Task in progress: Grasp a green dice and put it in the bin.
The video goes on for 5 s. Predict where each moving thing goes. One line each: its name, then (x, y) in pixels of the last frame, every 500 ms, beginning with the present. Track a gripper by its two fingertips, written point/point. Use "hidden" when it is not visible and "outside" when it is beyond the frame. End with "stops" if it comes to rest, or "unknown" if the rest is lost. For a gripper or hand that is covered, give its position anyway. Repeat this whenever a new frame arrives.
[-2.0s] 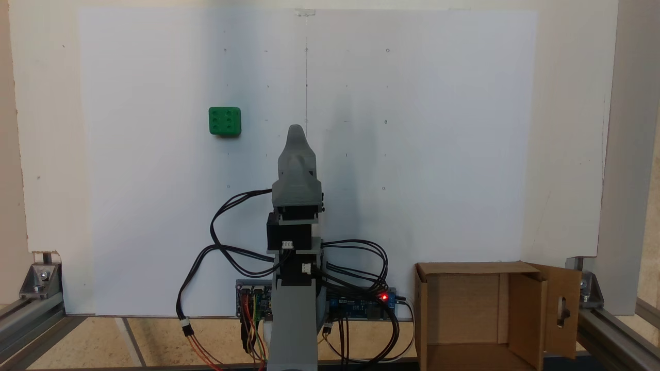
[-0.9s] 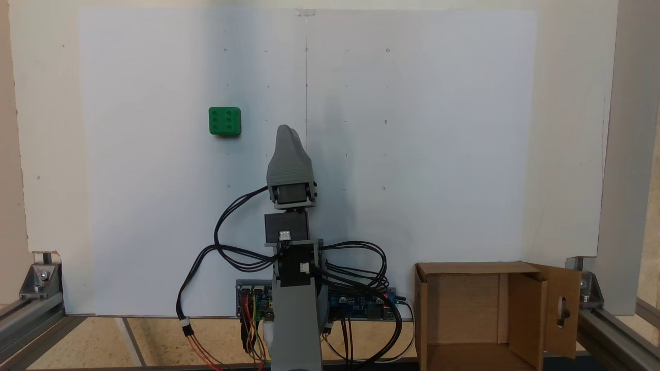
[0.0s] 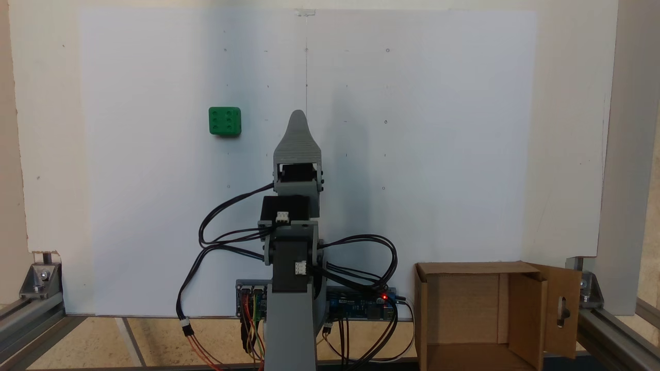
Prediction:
gripper: (296, 110)/(298, 142) (279, 145)/(281, 188) (258, 146)/(257, 190) (230, 115)/(226, 161) (208, 107)/(206, 152) (211, 103)/(207, 147) (216, 98)/(211, 141) (226, 105)/(220, 146) (222, 98)/(217, 139) (223, 96)/(219, 135) (225, 94)/(220, 133)

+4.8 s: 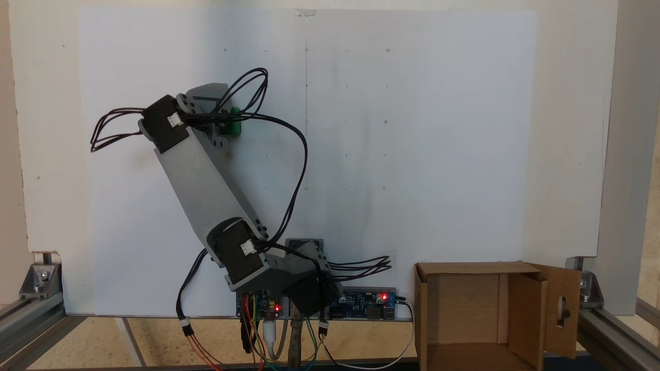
green dice: (225, 122) (225, 122) (225, 122) (225, 122) (225, 122) (225, 122) (226, 127) hidden hidden (377, 164) (453, 284)
gripper: (225, 94)/(220, 133) (230, 98)/(224, 136) (233, 97)/(226, 135) (230, 100)/(226, 131) (230, 103)/(226, 129) (233, 104)/(229, 130) (234, 111)/(230, 130) (217, 121)/(215, 143) (231, 114)/(225, 137) (414, 151)/(394, 166) (498, 306)/(474, 309)

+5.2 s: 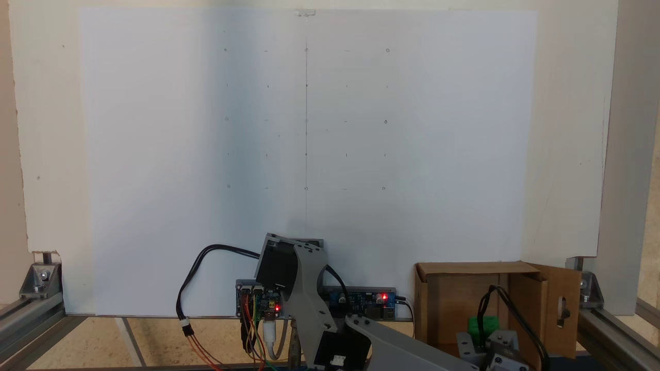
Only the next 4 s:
green dice: (484, 332) (466, 331) hidden (463, 333) stops
gripper: (508, 335)/(485, 335) (526, 339)/(482, 339) (552, 250)/(499, 253) (370, 54)/(349, 97) (278, 65)/(279, 99) (286, 81)/(285, 93) (289, 108)/(287, 106) (294, 132)/(292, 130) (294, 137)/(292, 134)

